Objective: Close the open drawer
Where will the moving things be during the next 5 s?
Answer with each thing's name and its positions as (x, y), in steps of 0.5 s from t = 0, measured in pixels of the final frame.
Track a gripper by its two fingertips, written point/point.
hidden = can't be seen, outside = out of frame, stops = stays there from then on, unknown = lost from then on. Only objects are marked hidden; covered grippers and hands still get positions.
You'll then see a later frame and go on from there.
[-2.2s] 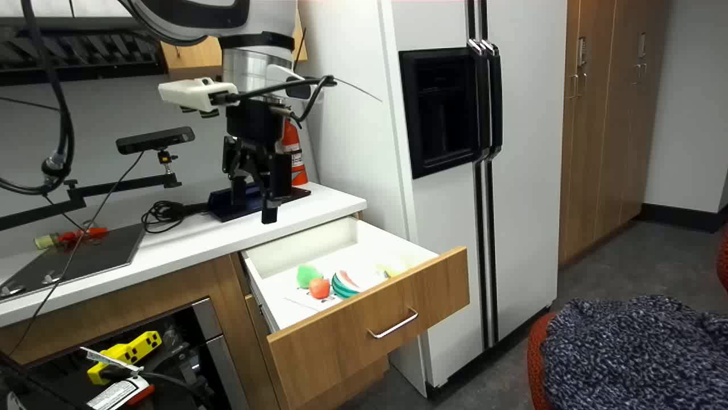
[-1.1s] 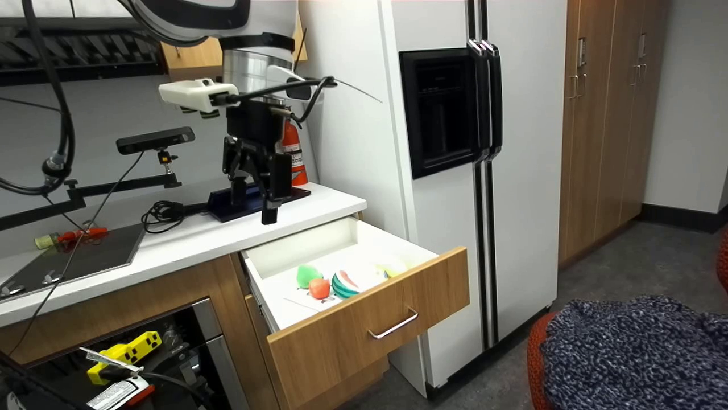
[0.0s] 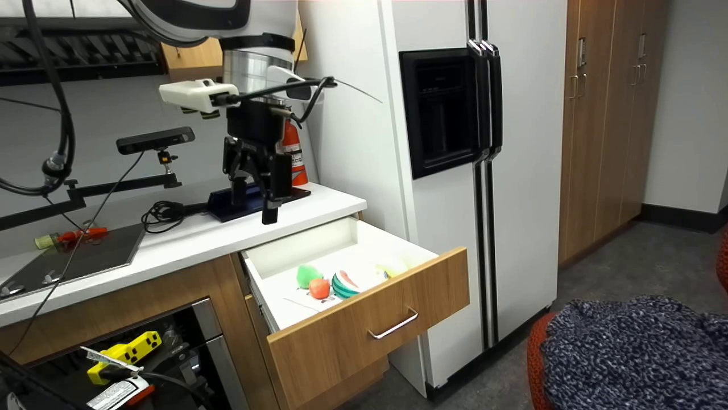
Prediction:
gripper: (269, 223)/(240, 205) (316, 212)/(283, 203) (335, 210)/(301, 205) (391, 194)/(354, 193) (446, 220)/(405, 216) (463, 264)/(421, 255) (459, 278)/(418, 268) (459, 280)/(418, 270) (462, 305)/(421, 292) (447, 316)/(423, 308) (413, 306)/(412, 306)

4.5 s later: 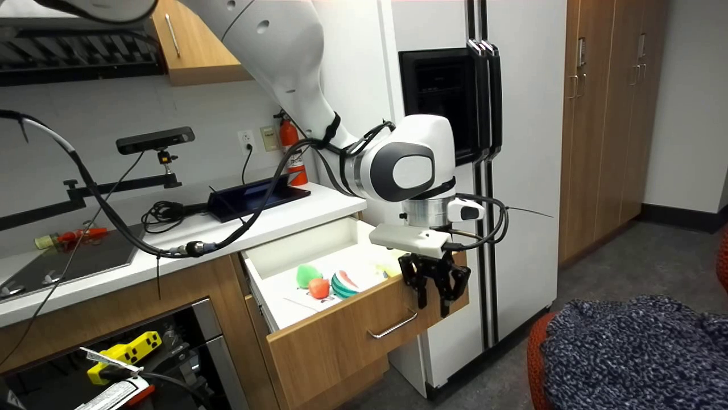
wooden drawer with metal handle: (353, 298) (346, 293) (339, 287) (329, 279) (320, 270) (313, 263) (308, 257) (304, 253) stops
gripper: (445, 316)/(422, 308) (411, 306)/(411, 306) (381, 293)/(381, 293) (359, 280)/(359, 280) (349, 263)/(349, 263) (339, 255)/(338, 254) (331, 250)/(331, 249) (318, 245)/(318, 245) (308, 241)/(307, 241) (314, 233)/(314, 233) (334, 242)/(334, 241)

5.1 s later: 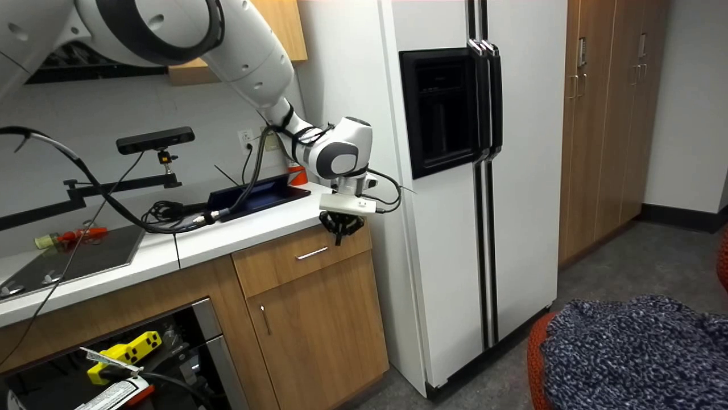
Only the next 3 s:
gripper: (338, 244)/(338, 244) (334, 242)/(334, 242) (329, 241)/(313, 243) (323, 222)/(288, 231) (307, 193)/(272, 202) stops

